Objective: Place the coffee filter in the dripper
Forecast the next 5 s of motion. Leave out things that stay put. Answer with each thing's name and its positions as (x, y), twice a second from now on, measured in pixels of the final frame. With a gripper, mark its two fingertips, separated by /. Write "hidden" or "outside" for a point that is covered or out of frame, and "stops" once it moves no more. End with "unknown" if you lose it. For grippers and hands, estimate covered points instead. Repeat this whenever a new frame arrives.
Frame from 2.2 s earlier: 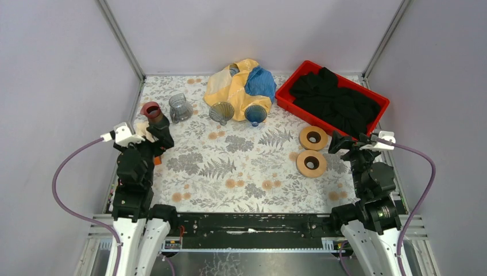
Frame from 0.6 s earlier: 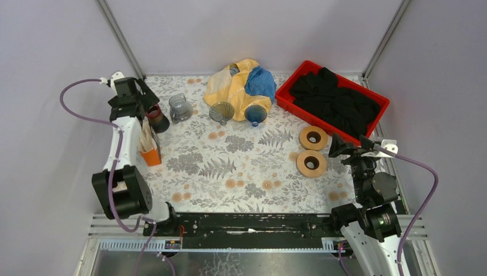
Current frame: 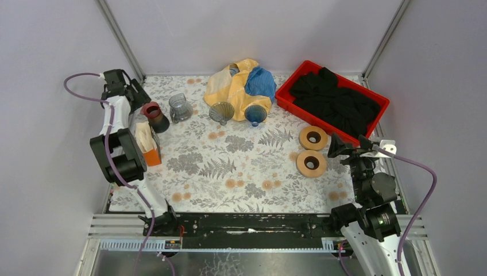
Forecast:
dark carafe with red rim: (156, 117) (156, 117) (160, 117) (160, 117) (160, 115) (160, 113) (160, 103) (190, 112) (233, 133) (247, 141) (261, 149)
robot's left gripper: (131, 111)/(146, 101) (139, 113)/(150, 106) (144, 112)/(154, 106) (144, 107)/(153, 102) (147, 109)/(151, 107) (146, 109)/(147, 109) (140, 100)/(141, 99) (172, 101)/(173, 101) (222, 123)/(222, 123) (258, 149)/(258, 149) (266, 145)/(267, 145)

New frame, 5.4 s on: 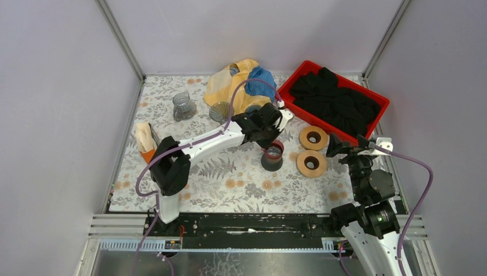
wooden ring holder: (311, 163) (311, 163) (311, 163) (311, 163) (311, 163) (311, 163) (311, 163) (311, 163) (311, 158) (309, 143) (299, 134)
robot's left gripper: (269, 143)/(270, 143) (272, 137)/(273, 138) (268, 128)/(276, 137) (242, 120)/(259, 130) (197, 128)/(220, 132) (187, 132)/(210, 134) (185, 133)/(208, 133) stops
robot's right gripper: (331, 132)/(357, 134) (331, 132)/(356, 134) (326, 132)/(351, 133) (317, 134)/(340, 138) (313, 144)/(335, 150) (313, 155)/(334, 162) (312, 162)/(329, 169) (314, 164)/(326, 170) (316, 163)/(325, 168) (317, 143)/(326, 147) (303, 134)/(313, 136)

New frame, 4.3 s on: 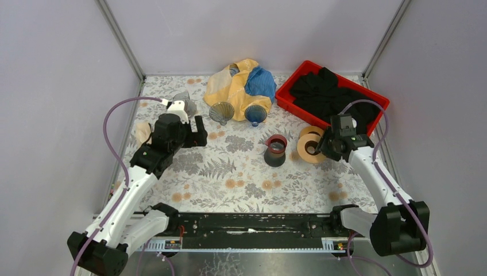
wooden ring holder: (311, 148) (306, 134) (287, 135) (280, 139) (278, 141) stops
robot's right gripper: (317, 151)/(327, 155) (311, 137)/(321, 140) (291, 137)/(301, 138) (284, 139)/(294, 140) (284, 141)/(294, 141) (284, 141)/(294, 141) (283, 139)/(293, 139) (280, 138)/(294, 139) (279, 138)/(293, 138) (277, 137)/(292, 137) (279, 128)/(297, 127)

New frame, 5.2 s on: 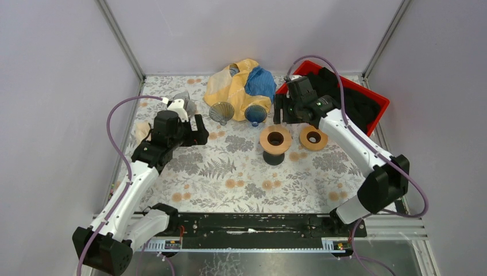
blue ribbed dripper: (256, 114) (256, 114) (256, 114) (256, 114) (257, 111) (259, 104) (267, 105) (275, 115) (276, 126) (277, 132) (277, 133)
robot's left gripper: (187, 134)/(208, 133) (185, 133)/(207, 132) (184, 133)/(206, 131) (184, 132)/(205, 130) (185, 132)/(206, 130) (187, 132)/(207, 130) (192, 133)/(212, 130) (212, 136)/(230, 134) (226, 133)/(244, 131) (243, 129)/(260, 128) (260, 129)/(271, 129)
robot's right gripper: (275, 119)/(292, 118) (269, 114)/(283, 114) (266, 114)/(276, 116) (262, 111)/(270, 113) (264, 114)/(265, 114) (266, 106)/(267, 106) (276, 100)/(276, 100) (286, 117)/(287, 117) (286, 126)/(287, 126) (287, 131)/(288, 131) (287, 132)/(287, 132)

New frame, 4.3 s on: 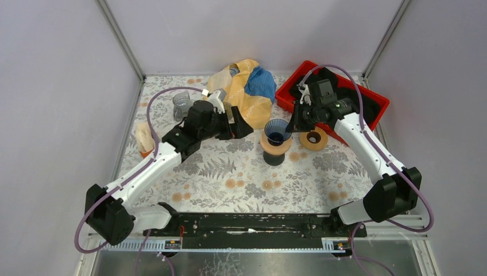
robot's left gripper: (237, 130)/(254, 129) (255, 129)/(268, 128) (265, 128)/(272, 128) (268, 128)/(270, 128) (269, 129)/(270, 129) (268, 129)/(270, 130) (267, 130)/(273, 130) (260, 124)/(271, 126) (223, 119)/(237, 118) (181, 120)/(198, 116) (148, 123)/(165, 116)
robot's right gripper: (287, 130)/(288, 130) (287, 132)/(287, 132) (286, 132)/(287, 132) (286, 132)/(287, 132) (286, 133)/(287, 133) (286, 133)/(287, 133) (284, 136)/(290, 136) (280, 128)/(293, 128) (286, 128)/(306, 127) (289, 136)/(310, 135) (288, 138)/(308, 136)

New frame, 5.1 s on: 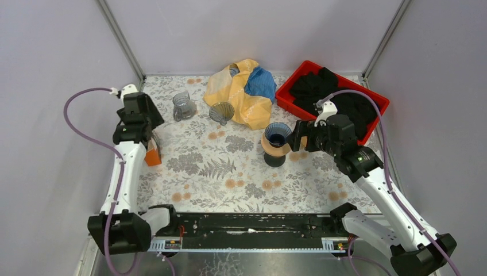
paper coffee filter: (146, 136) (146, 136) (146, 136) (146, 136) (146, 136) (146, 136) (148, 133) (158, 127) (189, 128) (223, 132) (240, 125)
robot's left gripper: (139, 125)/(155, 117) (135, 129)/(144, 123) (140, 130)/(145, 127) (141, 131)/(146, 128) (145, 133)/(147, 131) (143, 128)/(143, 128) (138, 119)/(138, 119) (146, 114)/(146, 114) (189, 116)/(189, 116) (224, 121)/(224, 121) (241, 112)/(241, 112)
robot's right gripper: (287, 138)/(308, 136) (287, 140)/(309, 136) (287, 140)/(309, 137) (287, 140)/(308, 137) (287, 140)/(308, 136) (286, 141)/(307, 137) (285, 143)/(305, 138) (283, 144)/(303, 137) (277, 137)/(296, 130) (269, 133)/(287, 124) (258, 137)/(275, 127)

